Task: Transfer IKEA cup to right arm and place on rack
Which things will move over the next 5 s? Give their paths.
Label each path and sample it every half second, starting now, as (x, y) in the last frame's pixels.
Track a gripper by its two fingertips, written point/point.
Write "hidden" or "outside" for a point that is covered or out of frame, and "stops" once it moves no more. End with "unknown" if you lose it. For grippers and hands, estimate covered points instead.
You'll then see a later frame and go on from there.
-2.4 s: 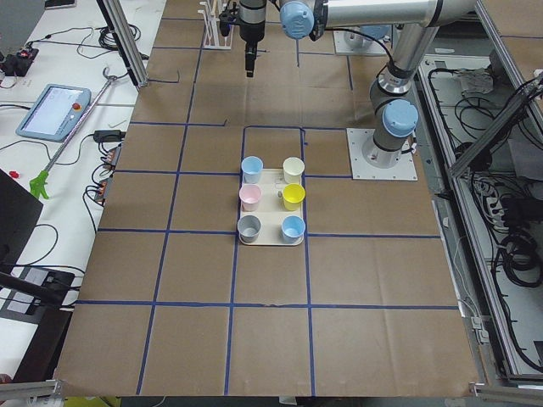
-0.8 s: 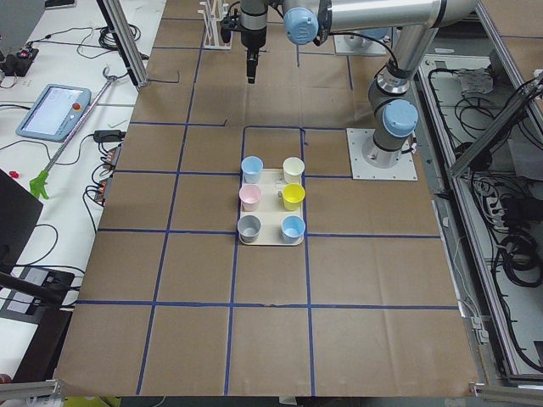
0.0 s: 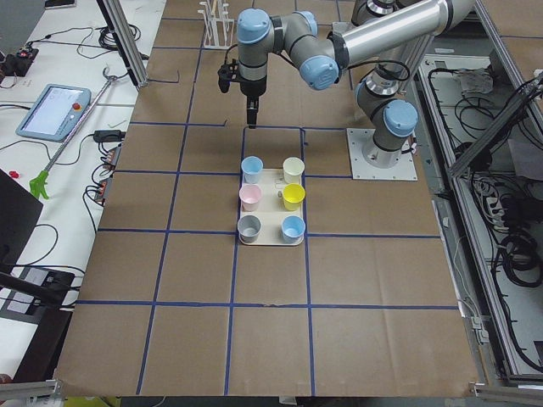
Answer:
light blue cup: (252, 170) (252, 170) (252, 170) (252, 170) (252, 170) (248, 166) (243, 161) (237, 150) (219, 113) (202, 75) (204, 53)
robot's left gripper: (253, 129)/(254, 108) (242, 144)/(244, 124) (248, 159)/(249, 140) (253, 166)/(254, 147) (254, 168)/(255, 149) (253, 165)/(253, 156) (251, 162)/(251, 162) (236, 139)/(236, 138) (220, 102)/(220, 101) (205, 67)/(205, 67) (205, 43)/(205, 42)
robot's right gripper: outside outside outside outside outside outside (264, 1)/(270, 6) (267, 5)/(274, 13) stops

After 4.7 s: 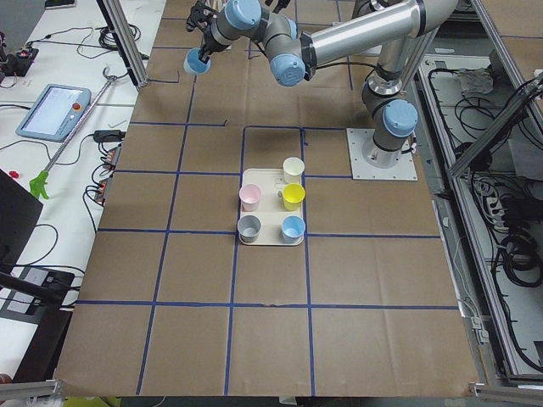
light blue cup: (196, 62) (209, 48) (226, 39) (242, 33) (246, 33) stops
robot's left gripper: (202, 56)/(202, 55) (212, 40)/(212, 39) (239, 30)/(240, 29) (252, 29)/(253, 28) (255, 29)/(256, 29) stops
robot's right gripper: (267, 7)/(274, 15) (266, 5)/(273, 14) (266, 4)/(273, 13) outside/(272, 10) outside/(272, 12) (259, 6)/(272, 20) (252, 9)/(265, 23) (243, 16)/(258, 30) (242, 22)/(257, 35) (241, 26)/(256, 38) (242, 28)/(254, 38)

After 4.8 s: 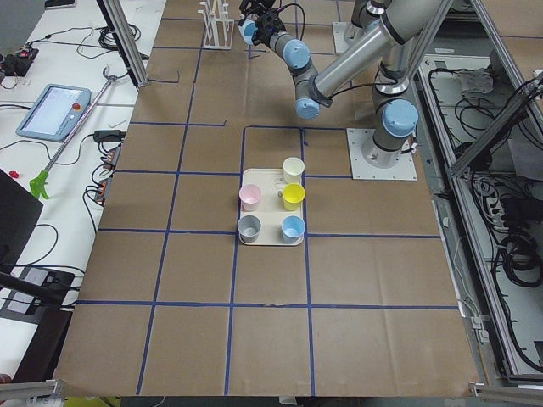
light blue cup: (249, 31) (249, 31) (249, 31) (242, 27) (234, 22) (229, 19) hidden hidden hidden (194, 2) (198, 8)
robot's left gripper: (257, 26)/(258, 26) (257, 26)/(258, 25) (250, 29)/(264, 17) (236, 41)/(252, 25) (222, 61)/(235, 42) (217, 94)/(221, 74) (225, 98)/(225, 78) (255, 96)/(252, 76) (266, 106)/(266, 88) (274, 132)/(275, 113) (289, 148)/(290, 127)
robot's right gripper: (241, 27)/(255, 38) (242, 29)/(254, 38) (242, 28)/(253, 37) (241, 27)/(252, 36) (233, 22)/(243, 31) (213, 7)/(219, 9) outside outside outside outside (193, 8)/outside

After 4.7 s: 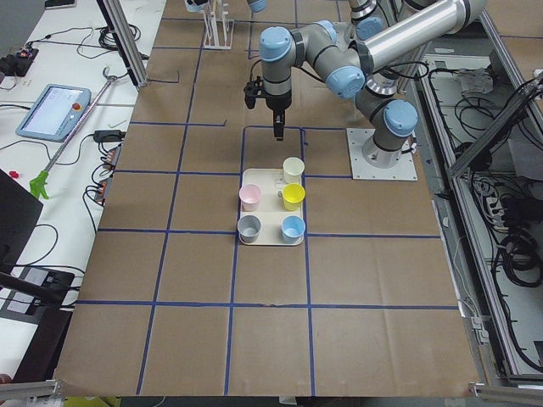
light blue cup: (194, 2) (200, 12) (204, 19) stops
cream cup: (294, 170) (294, 170) (294, 171) (294, 171) (294, 171) (293, 171) (277, 161) (251, 146) (223, 128) (190, 85) (184, 57)
robot's left gripper: (280, 140)/(281, 120) (292, 151)/(292, 131) (292, 166)/(292, 147) (292, 172)/(292, 154) (292, 171)/(293, 155) (295, 161)/(295, 160) (288, 159)/(288, 159) (262, 143)/(262, 142) (227, 116)/(227, 116) (196, 75)/(196, 75) (191, 51)/(192, 51)
robot's right gripper: (189, 2)/outside (195, 10)/outside (195, 8)/outside outside outside (205, 7)/(213, 15) (219, 12)/(228, 28) stops

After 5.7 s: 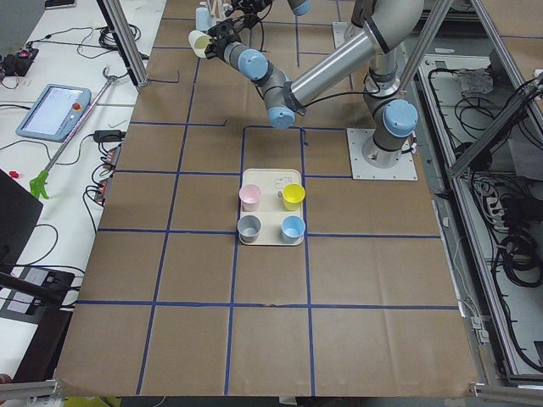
cream cup: (200, 43) (207, 41) (214, 38) (218, 37) stops
robot's left gripper: (212, 41)/(212, 41) (223, 40)/(223, 39) (227, 36)/(227, 35) (230, 34)/(230, 34) stops
robot's right gripper: (227, 17)/(237, 32) (226, 14)/(238, 32) (222, 22)/(235, 39) (222, 31)/(234, 46) (222, 33)/(234, 49) (220, 32)/(233, 47) (216, 30)/(229, 45) (211, 30)/(224, 45) stops

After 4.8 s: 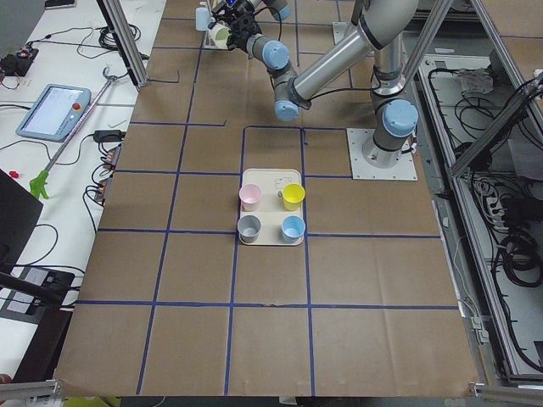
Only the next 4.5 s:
cream cup: (220, 36) (220, 36) (221, 36) (220, 34) (214, 23) (208, 12) (204, 4) hidden hidden hidden
robot's left gripper: (231, 33)/(231, 32) (231, 33)/(231, 32) (231, 32)/(231, 32) (225, 35)/(233, 29) (219, 43)/(236, 29) (214, 57)/(231, 41) (191, 70)/(203, 51) (193, 95)/(198, 74) (219, 85)/(221, 66) (239, 74)/(240, 56)
robot's right gripper: (211, 31)/(224, 46) (211, 32)/(223, 46) (211, 34)/(221, 45) (211, 34)/(221, 45) (210, 31)/(219, 43) (199, 15)/(208, 27) outside outside outside outside

